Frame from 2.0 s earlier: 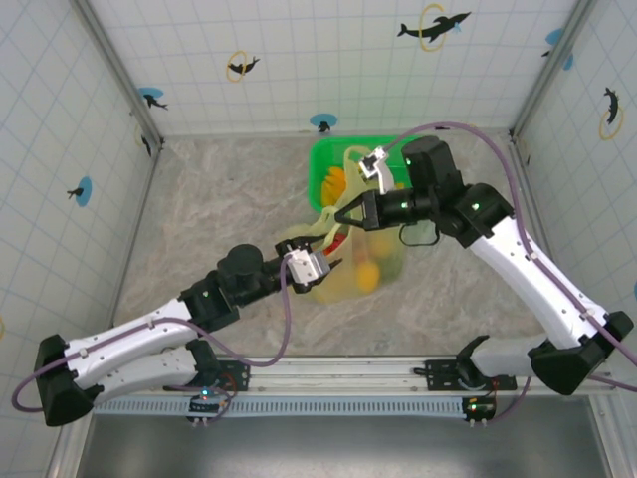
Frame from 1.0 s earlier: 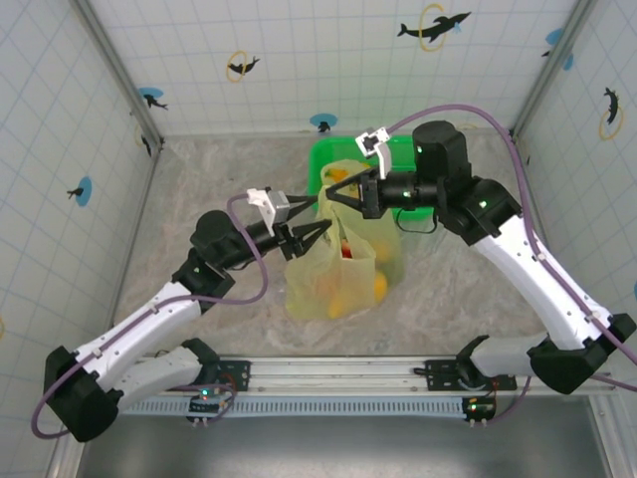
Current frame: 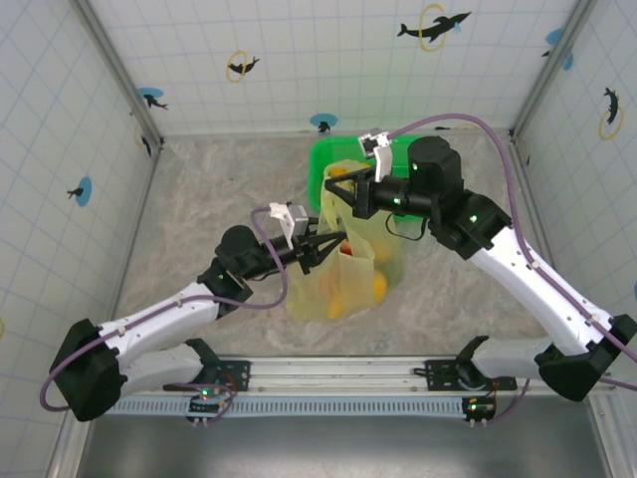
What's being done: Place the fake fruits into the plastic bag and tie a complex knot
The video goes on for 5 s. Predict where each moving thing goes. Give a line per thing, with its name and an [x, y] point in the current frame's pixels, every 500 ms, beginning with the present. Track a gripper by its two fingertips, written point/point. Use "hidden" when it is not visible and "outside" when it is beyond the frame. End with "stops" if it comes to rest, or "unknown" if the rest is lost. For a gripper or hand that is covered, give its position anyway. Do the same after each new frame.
yellow translucent plastic bag of fake fruits: [344, 254] [345, 254] [345, 255] [345, 255] [345, 257] [345, 258] [344, 259] [342, 256] [336, 251] [330, 258] [330, 262]
robot's left gripper: [339, 223]/[345, 235] [342, 234]/[342, 235] [330, 239]/[330, 239] [330, 243]/[330, 244] [327, 246]/[327, 247] [325, 249]/[325, 249] [325, 254]/[325, 254] [324, 251]/[324, 251] [304, 215]/[305, 215] [302, 224]/[306, 234] [305, 227]/[305, 227]
robot's right gripper: [328, 184]/[328, 184] [324, 190]/[324, 190] [343, 203]/[369, 180] [350, 224]/[377, 191] [341, 220]/[364, 186] [352, 205]/[378, 171] [338, 204]/[349, 173] [350, 187]/[350, 187] [365, 193]/[365, 193] [361, 228]/[361, 228] [357, 229]/[357, 229]

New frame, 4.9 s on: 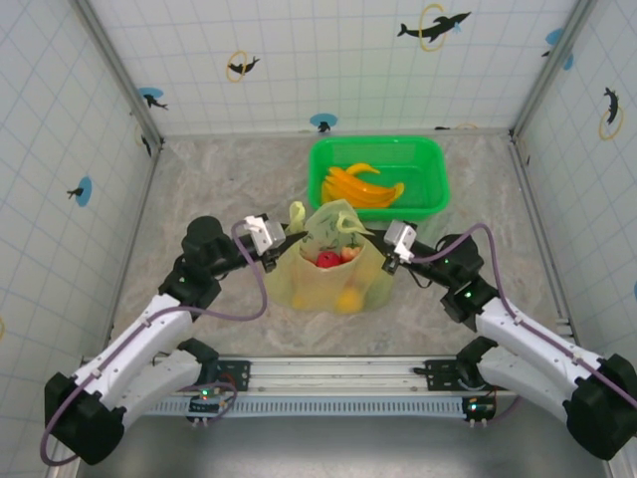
robot's left gripper: [304, 227]/[306, 233] [316, 213]/[316, 213] [329, 229]/[329, 230] [321, 222]/[329, 238] [326, 224]/[334, 248] [325, 228]/[330, 242] [323, 223]/[328, 243] [327, 229]/[329, 235] [327, 230]/[328, 235] [326, 229]/[326, 230] [329, 236]/[329, 236]
robot's right gripper: [359, 230]/[359, 230] [341, 237]/[341, 237] [334, 231]/[334, 231] [334, 227]/[334, 227] [326, 231]/[326, 231] [325, 233]/[325, 233] [324, 237]/[324, 237] [320, 241]/[320, 241] [320, 237]/[320, 237] [325, 256]/[335, 227] [328, 191]/[344, 169]

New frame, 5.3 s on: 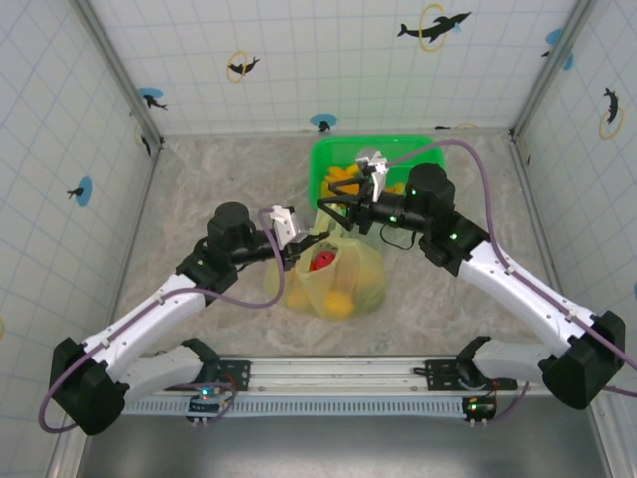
robot's left gripper: [328, 234]/[328, 234] [328, 226]/[328, 226] [330, 221]/[330, 222] [326, 221]/[329, 225] [322, 217]/[325, 224] [317, 208]/[324, 220] [321, 217]/[331, 234] [325, 218]/[334, 235] [328, 227]/[328, 227] stops
robot's right gripper: [319, 202]/[330, 188] [333, 197]/[333, 196] [335, 224]/[335, 224] [336, 239]/[336, 239] [348, 226]/[348, 226] [332, 253]/[332, 253] [323, 261]/[323, 261] [320, 256]/[320, 256] [320, 253]/[321, 252] [343, 221]/[357, 198] [329, 256]/[337, 227]

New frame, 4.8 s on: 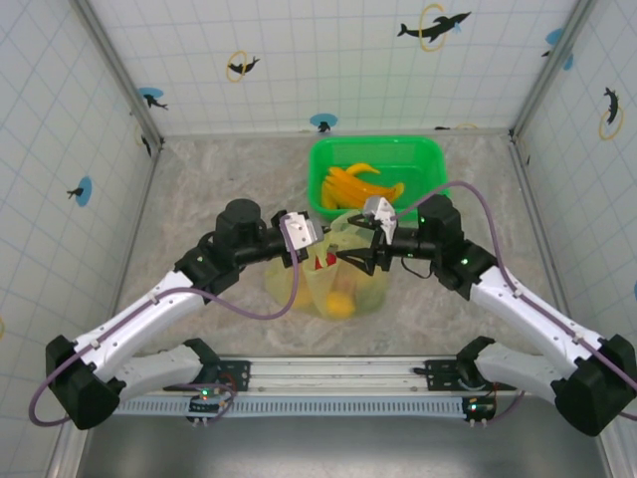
robot's left gripper: [328, 229]/[328, 230] [328, 230]/[328, 231] [329, 232]/[329, 232] [329, 233]/[329, 233] [330, 232]/[330, 232] [327, 222]/[330, 230] [302, 213]/[319, 241] [313, 237]/[326, 259] [331, 243]/[332, 244] [323, 241]/[323, 241] [319, 244]/[319, 244]
robot's right gripper: [338, 252]/[349, 222] [326, 248]/[329, 239] [335, 237]/[335, 237] [331, 249]/[337, 227] [321, 245]/[325, 226] [324, 236]/[325, 235] [334, 225]/[334, 225] [332, 236]/[332, 236] [331, 235]/[331, 235] [329, 230]/[329, 230] [333, 219]/[335, 214]

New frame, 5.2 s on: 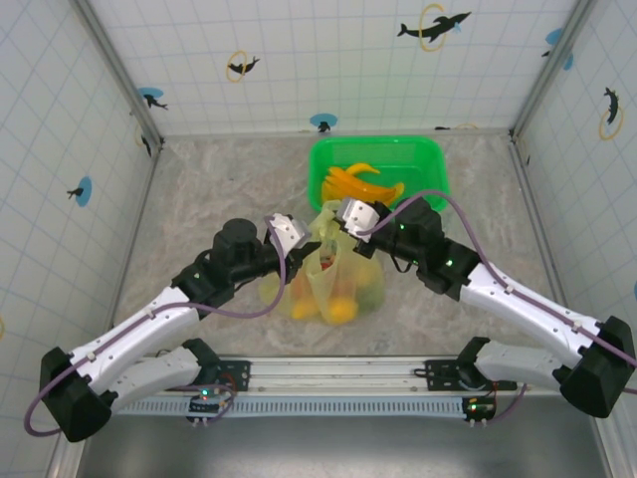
yellow translucent plastic bag of fake fruits: [324, 271] [324, 271] [324, 271] [324, 273] [324, 277] [324, 282] [324, 285] [324, 268] [318, 280] stops
robot's left gripper: [319, 244]/[319, 245] [319, 245]/[319, 246] [317, 249]/[318, 249] [316, 248]/[316, 249] [319, 252]/[319, 252] [325, 260]/[325, 262] [300, 231]/[311, 246] [305, 218]/[315, 230] [309, 199]/[319, 203] [321, 225]/[327, 223] [315, 247]/[320, 241]
robot's right gripper: [332, 218]/[334, 214] [323, 243]/[327, 229] [323, 232]/[323, 232] [325, 224]/[325, 224] [337, 222]/[337, 222] [335, 229]/[335, 229] [339, 227]/[339, 227] [337, 232]/[337, 232] [328, 244]/[329, 244] [325, 250]/[325, 250] [324, 250]/[324, 249]

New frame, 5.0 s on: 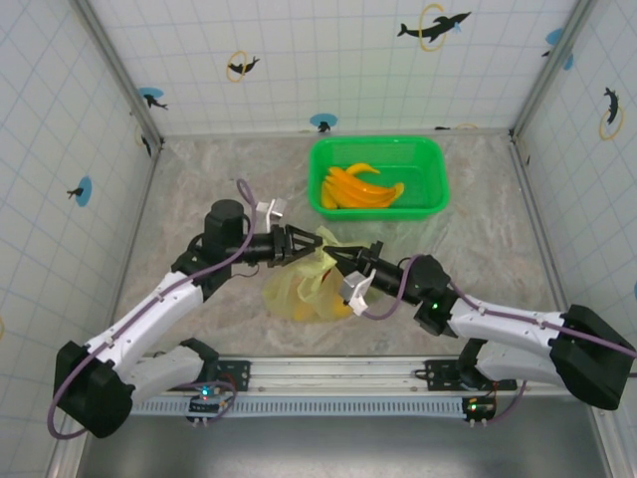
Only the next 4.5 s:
yellow translucent plastic bag of fake fruits: [318, 283] [318, 283] [318, 283] [319, 281] [320, 276] [320, 273] [320, 272] stops
robot's left gripper: [315, 247]/[320, 241] [322, 232]/[323, 228] [319, 244]/[322, 241] [321, 243]/[322, 243] [319, 224]/[319, 224] [318, 219]/[318, 219] [316, 218]/[316, 218] [315, 217]/[315, 217] [313, 215]/[313, 215] [304, 208]/[304, 208]
robot's right gripper: [324, 250]/[324, 250] [322, 251]/[322, 251] [321, 253]/[321, 253] [321, 253]/[322, 251] [326, 256]/[332, 239] [328, 241]/[335, 232] [315, 269]/[325, 255] [304, 269]/[315, 254] [311, 256]/[312, 256] [324, 255]/[324, 255]

